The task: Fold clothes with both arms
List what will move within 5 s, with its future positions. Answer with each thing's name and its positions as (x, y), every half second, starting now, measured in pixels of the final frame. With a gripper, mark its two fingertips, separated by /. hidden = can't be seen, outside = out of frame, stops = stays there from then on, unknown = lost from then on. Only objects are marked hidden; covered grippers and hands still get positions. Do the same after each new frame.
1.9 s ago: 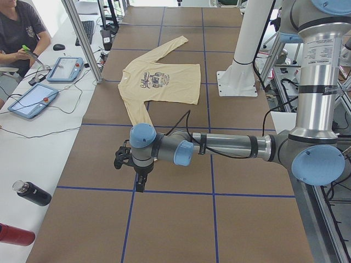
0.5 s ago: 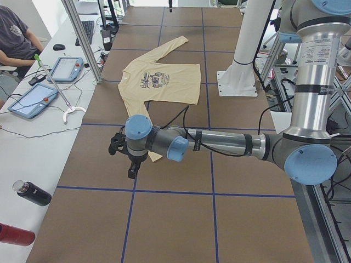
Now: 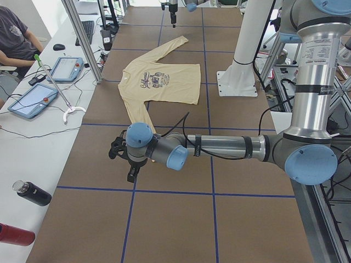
robot's right gripper: (174, 28)/(172, 24) (181, 35)/(179, 31) (182, 38)/(181, 34) (183, 39)/(181, 35) (182, 39)/(182, 37) (181, 37)/(181, 37) (178, 36)/(178, 36) (166, 32)/(166, 32) (150, 26)/(150, 26) (141, 48)/(141, 48) (141, 67)/(141, 67)

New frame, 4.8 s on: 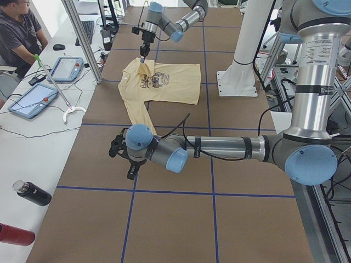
robot's left gripper: (134, 174)/(141, 156) (134, 175)/(141, 157) (134, 175)/(141, 157) (134, 175)/(141, 157) (134, 166)/(139, 149) (141, 158)/(143, 142) (145, 160)/(147, 146) (150, 160)/(152, 147) (151, 162)/(153, 151) (153, 162)/(154, 153) (154, 160)/(155, 155)
robot's right gripper: (142, 62)/(142, 62) (139, 70)/(139, 70) (138, 75)/(139, 75) (136, 75)/(141, 73) (141, 71)/(145, 69) (150, 61)/(152, 56) (157, 46)/(157, 40) (161, 39)/(160, 33) stops

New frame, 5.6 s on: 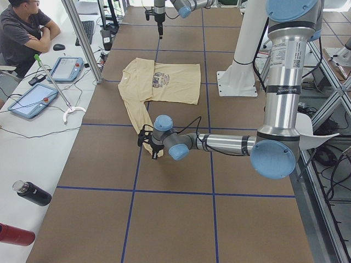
yellow long-sleeve shirt: (155, 89) (155, 88) (155, 87) (155, 86) (156, 84) (157, 83) stops
robot's left gripper: (154, 155)/(154, 155) (156, 146)/(156, 145) (150, 131)/(150, 131) (141, 106)/(141, 105) (141, 70)/(141, 70) (154, 50)/(154, 50) (163, 45)/(163, 45) (159, 50)/(159, 50) (161, 56)/(161, 56) (166, 61)/(165, 61) (168, 60)/(166, 53)
robot's right gripper: (161, 39)/(160, 33) (161, 39)/(160, 33) (164, 37)/(163, 30) (173, 32)/(172, 26) (180, 30)/(179, 24) stops

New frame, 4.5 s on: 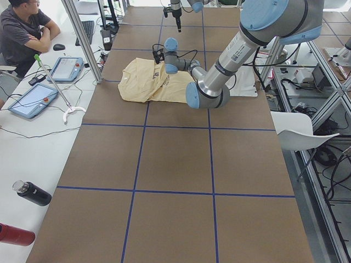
robot's left gripper: (165, 61)/(165, 61) (168, 60)/(166, 53) (167, 62)/(164, 50) (169, 71)/(166, 58) (173, 72)/(170, 59) (173, 70)/(170, 57) (173, 70)/(170, 57) (174, 69)/(171, 56) (174, 68)/(171, 55) (174, 68)/(171, 54) (178, 74)/(174, 62)
robot's right gripper: (180, 32)/(179, 26) (180, 32)/(179, 26) (178, 35)/(177, 29) (181, 45)/(181, 40) (192, 57)/(192, 53) (193, 64)/(193, 60) (193, 67)/(193, 63) (194, 67)/(194, 63) (194, 66)/(195, 65) stops

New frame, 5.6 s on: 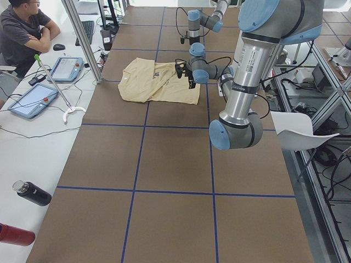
yellow long-sleeve shirt: (158, 82) (158, 81) (159, 81) (159, 81) (159, 80) (161, 79) (164, 79) (167, 78) (164, 78) (158, 78) (153, 79)
robot's left gripper: (192, 91)/(188, 81) (195, 100)/(191, 91) (194, 105)/(191, 96) (197, 105)/(194, 98) (197, 105)/(194, 99) (195, 99)/(195, 99) (198, 92)/(198, 92) (206, 91)/(206, 90) (203, 87)/(203, 86) (177, 82)/(177, 81) (150, 85)/(150, 85)
robot's right gripper: (195, 61)/(195, 61) (194, 60)/(194, 60) (193, 59)/(193, 59) (192, 58)/(192, 58) (192, 58)/(192, 58) (191, 58)/(191, 58) (194, 55)/(194, 55) (202, 52)/(202, 52) (197, 50)/(197, 50) (175, 47)/(175, 47) (151, 45)/(151, 45)

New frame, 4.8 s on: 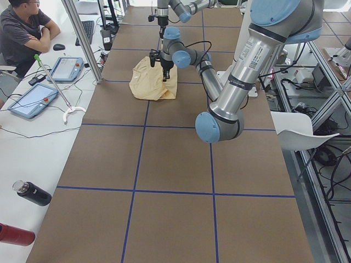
robot's left gripper: (161, 81)/(161, 81) (144, 92)/(143, 92) (140, 91)/(140, 91) (137, 88)/(137, 88) (136, 91)/(136, 91) (136, 92)/(136, 89) (135, 92)/(135, 82) (138, 90)/(138, 78) (140, 85)/(140, 73) stops
robot's right gripper: (160, 44)/(160, 44) (147, 49)/(147, 49) (148, 54)/(148, 54) (148, 54)/(148, 54) (148, 54)/(148, 54) (148, 54)/(148, 54) (146, 55)/(149, 51) (157, 53)/(160, 50) (167, 62)/(170, 57) (170, 65)/(173, 60) (171, 65)/(172, 63)

